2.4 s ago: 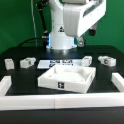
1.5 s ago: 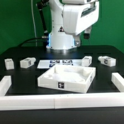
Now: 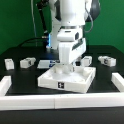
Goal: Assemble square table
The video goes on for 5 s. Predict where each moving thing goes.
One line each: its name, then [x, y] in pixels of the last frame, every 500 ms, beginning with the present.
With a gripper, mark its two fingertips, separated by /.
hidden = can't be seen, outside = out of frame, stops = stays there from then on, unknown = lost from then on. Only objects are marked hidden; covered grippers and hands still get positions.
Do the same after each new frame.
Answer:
white square tabletop: [67, 78] [67, 78] [66, 78] [68, 79] [77, 79] [86, 81] [94, 84] [96, 86] stops
gripper: [72, 70]/[77, 65] [73, 73]/[77, 69] [75, 71]/[75, 71] [75, 71]/[75, 71] [81, 72]/[81, 72] [80, 73]/[80, 72] [87, 77]/[87, 76] [89, 78]/[89, 78] [90, 80]/[88, 76] [90, 82]/[87, 75] [91, 74]/[90, 67]

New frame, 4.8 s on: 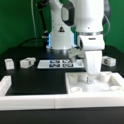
white table leg: [107, 61] [107, 61] [107, 61] [107, 61] [107, 61] [107, 61] [107, 61] [107, 61] [107, 61] [106, 59] [105, 51]
gripper: [90, 82]/[87, 75] [100, 63]/[102, 58] [100, 62]/[108, 58] [115, 56]/outside [111, 57]/[121, 55] [106, 57]/[116, 55] [109, 59]/[119, 57] [106, 62]/[116, 60] [108, 62]/[114, 60] [108, 61]/[113, 60] [102, 42]/[108, 42]

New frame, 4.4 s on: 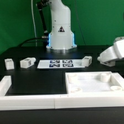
white table leg: [107, 61] [105, 53] [103, 45] [104, 42] [108, 47] [112, 51] [107, 53] [103, 57] [109, 64] [115, 70] [118, 75]
gripper: [108, 61]/[113, 60] [106, 48]/[112, 47] [101, 41]/[107, 40] [97, 25]/[104, 24] [96, 29]/[103, 28] [107, 43]/[116, 42] [103, 45]/[111, 44] [95, 49]/[104, 48] [111, 54]/[120, 53] [113, 62]/[122, 61] [113, 67]/[121, 66]

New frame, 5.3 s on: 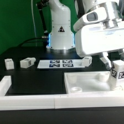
gripper: [113, 68]/[121, 66] [108, 69]/outside [107, 69]/outside [109, 69]/outside [115, 67]/outside [108, 72]/outside [111, 76]/outside [114, 74]/outside [114, 72]/outside [115, 72]/outside [108, 70]/outside

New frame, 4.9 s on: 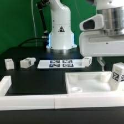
gripper: [110, 71]/outside [109, 72]/outside [113, 72]/outside [113, 72]/outside [113, 71]/[122, 72] [114, 71]/outside [108, 70]/outside [108, 73]/outside [113, 72]/outside [114, 71]/[123, 73] [119, 71]/outside

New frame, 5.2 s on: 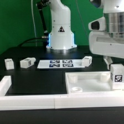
gripper: [115, 69]/outside [109, 71]/outside [111, 71]/outside [113, 71]/outside [118, 71]/outside [114, 70]/outside [109, 72]/outside [104, 75]/outside [111, 73]/[122, 73] [113, 72]/[122, 74] [118, 72]/[122, 75]

